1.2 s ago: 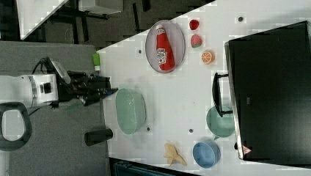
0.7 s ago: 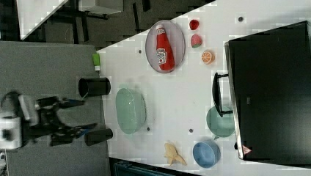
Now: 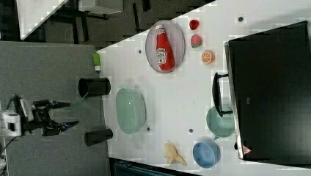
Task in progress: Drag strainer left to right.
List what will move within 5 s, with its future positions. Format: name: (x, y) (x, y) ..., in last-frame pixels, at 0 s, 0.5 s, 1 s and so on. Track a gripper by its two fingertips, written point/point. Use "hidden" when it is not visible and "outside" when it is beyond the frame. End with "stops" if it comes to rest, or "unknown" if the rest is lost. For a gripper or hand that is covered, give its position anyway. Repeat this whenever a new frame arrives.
green oval strainer: (130, 110) (130, 110) (130, 110) (130, 110) (132, 109) (133, 109) (141, 109) (153, 106) (164, 104) (175, 103) (181, 103)
black robot gripper: (71, 104)/(79, 122) (96, 110)/(101, 127) (116, 105)/(118, 122) (133, 100)/(133, 117) (135, 99)/(136, 117) (137, 98)/(138, 117) (149, 97)/(150, 117) (160, 94)/(161, 115) (170, 91)/(173, 114) (182, 89)/(184, 113) (187, 90)/(190, 113)

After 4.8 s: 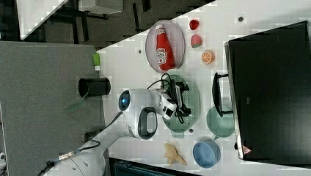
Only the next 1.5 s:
black robot gripper: (189, 88)/(191, 113) (184, 93)/(188, 114) (159, 97)/(166, 115) (110, 100)/(123, 114)

